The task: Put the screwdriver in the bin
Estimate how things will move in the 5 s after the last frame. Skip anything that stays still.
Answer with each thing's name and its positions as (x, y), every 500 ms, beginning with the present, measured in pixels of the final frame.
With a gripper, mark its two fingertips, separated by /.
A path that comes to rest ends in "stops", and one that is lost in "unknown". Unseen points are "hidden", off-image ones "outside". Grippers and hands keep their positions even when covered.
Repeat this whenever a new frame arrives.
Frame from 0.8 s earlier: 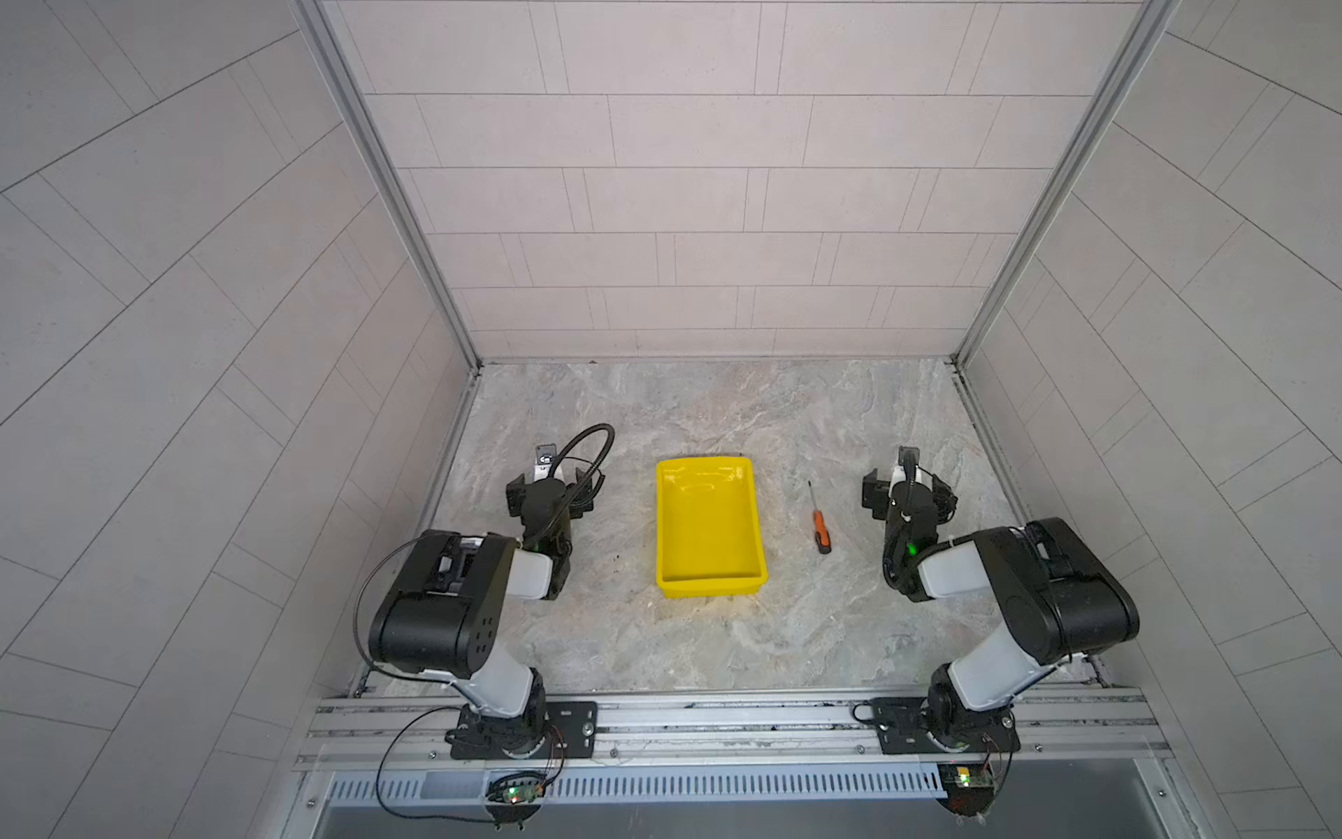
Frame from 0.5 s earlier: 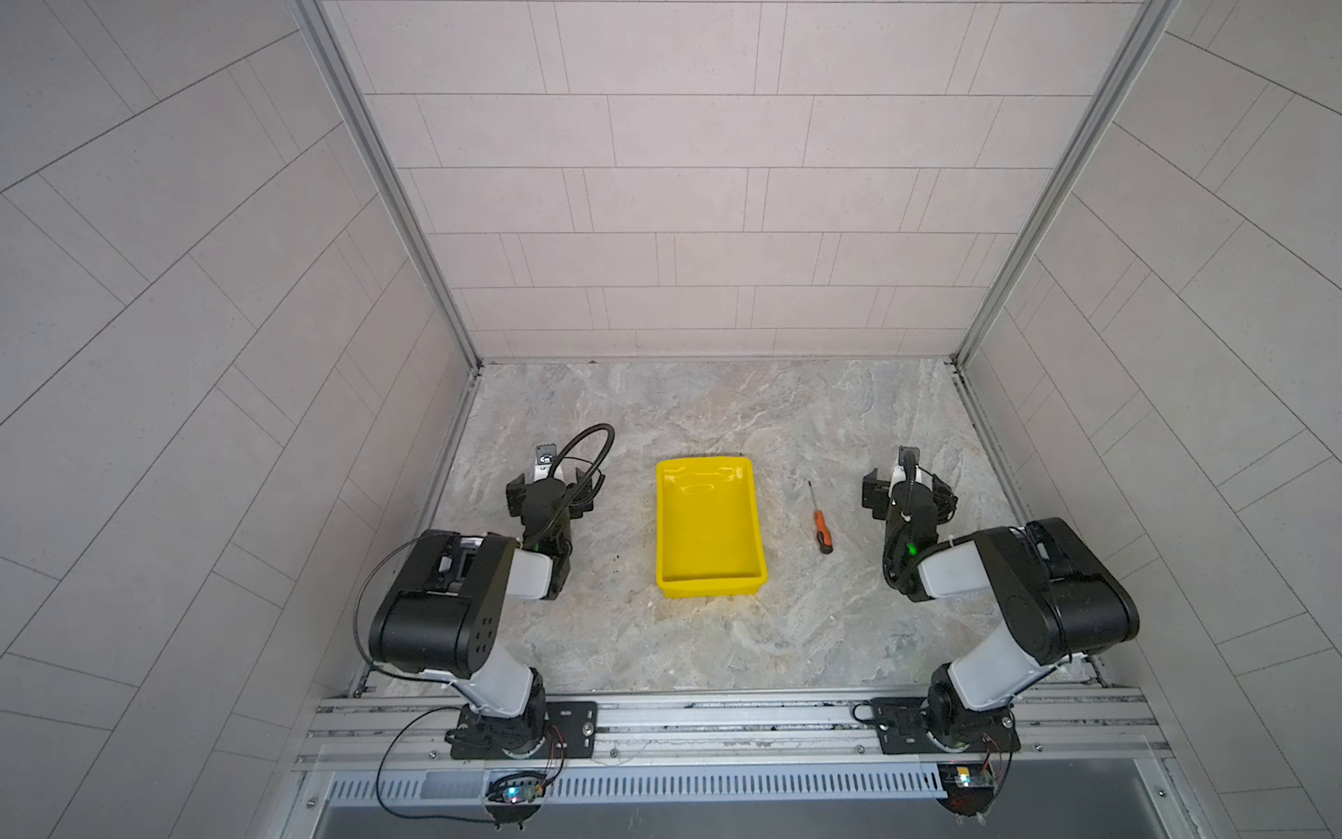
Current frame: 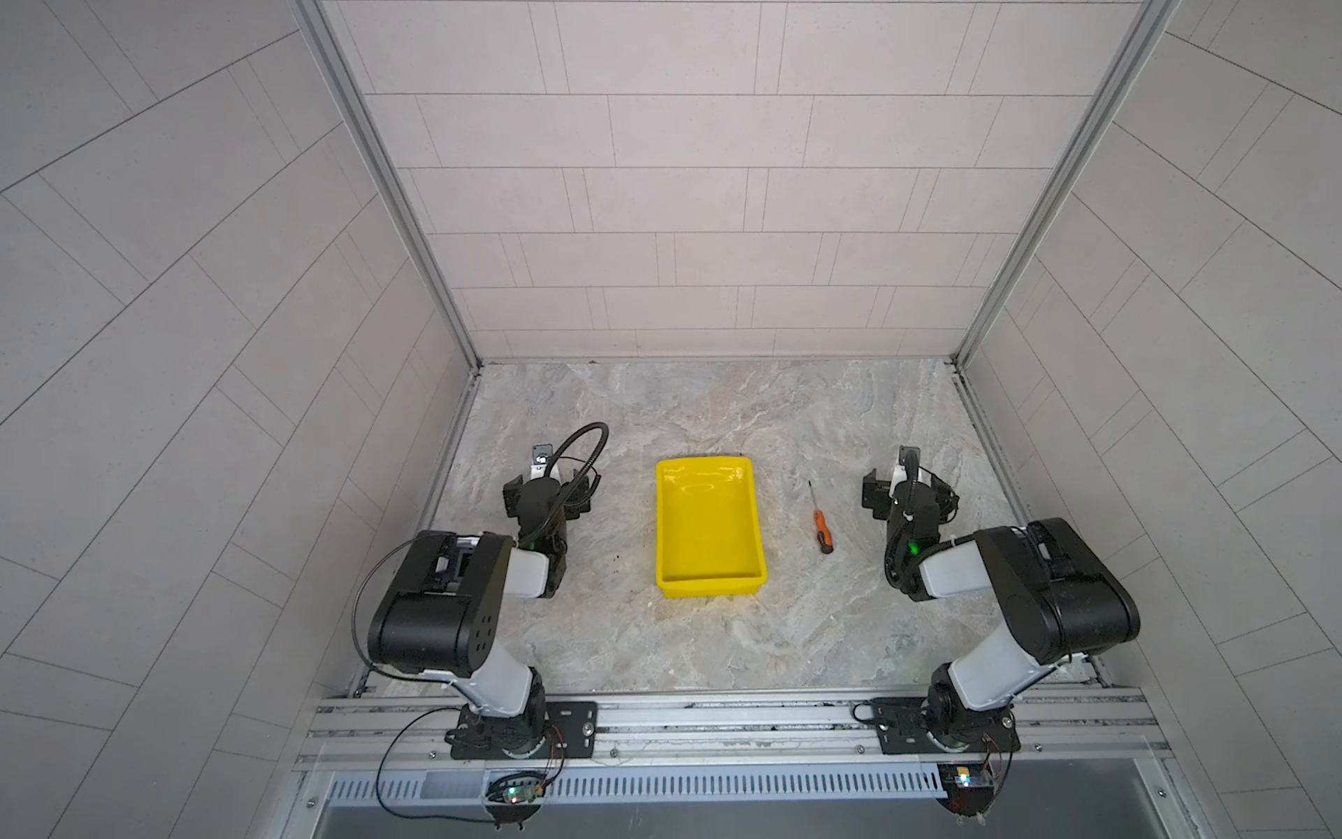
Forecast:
orange-handled screwdriver: (820, 524) (820, 524) (820, 524) (820, 524) (820, 524) hidden hidden (809, 512) (751, 515) (700, 521) (692, 539)
left gripper: (518, 476)/(581, 470) (524, 464)/(587, 462) (533, 471)/(593, 470) (548, 537)/(598, 533) (538, 549)/(587, 542) (533, 558)/(580, 548) (533, 566)/(577, 556) stops
right gripper: (874, 470)/(937, 476) (865, 468)/(930, 470) (862, 481)/(926, 481) (876, 543)/(926, 545) (848, 547)/(895, 552) (808, 532)/(849, 538) (810, 532)/(833, 535) (805, 529)/(822, 532) (744, 533)/(761, 535) (694, 539)/(711, 541) (684, 537)/(715, 543)

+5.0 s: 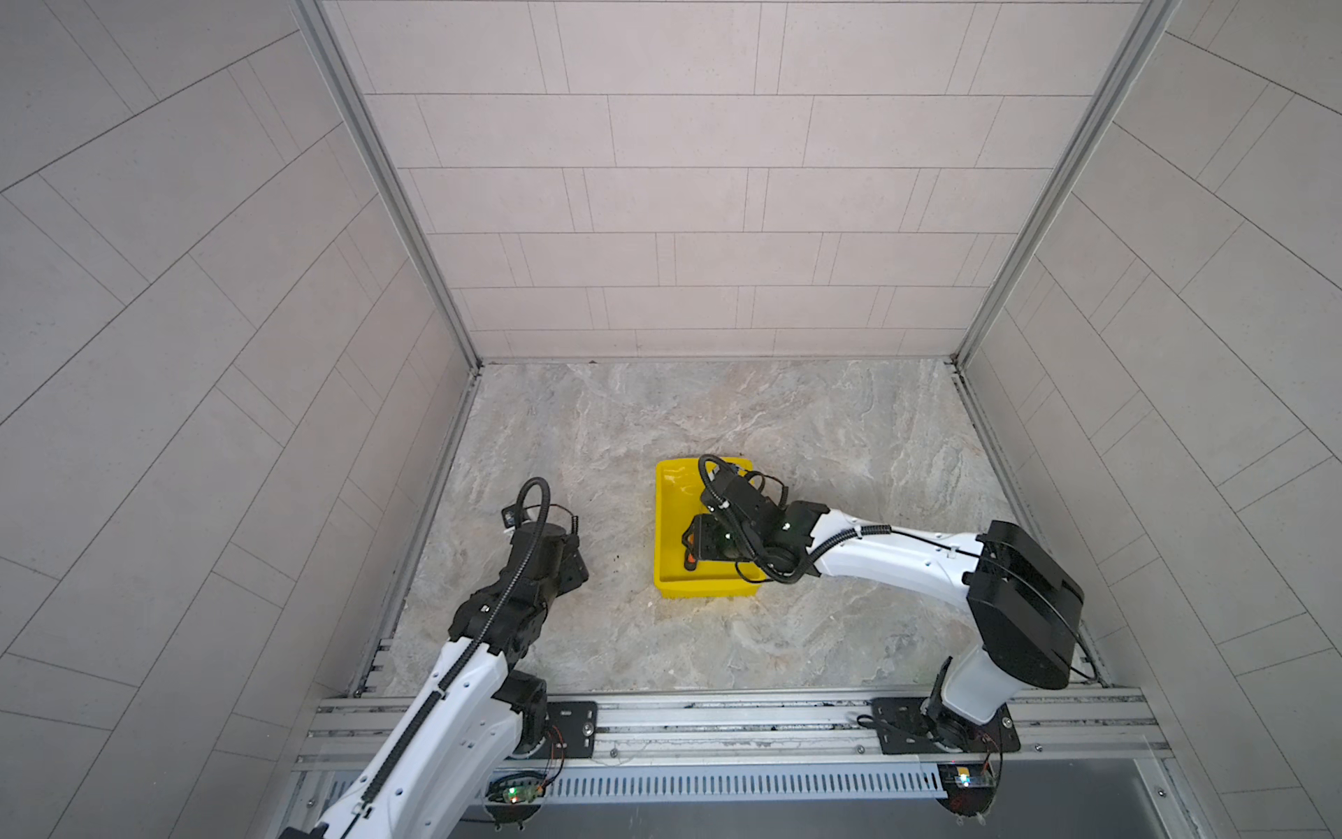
left gripper: (539, 571)/(583, 560) (539, 571)/(583, 560) (543, 571)/(587, 559) (545, 571)/(590, 558) (545, 571)/(591, 558) (538, 563)/(589, 549) (509, 518)/(577, 499) (510, 484)/(579, 477) (517, 476)/(585, 476) (517, 485)/(582, 480) (516, 491)/(581, 485)
right gripper: (684, 537)/(715, 543) (713, 520)/(747, 526) (822, 501)/(881, 497) (868, 487)/(936, 482) (872, 478)/(937, 479) stops

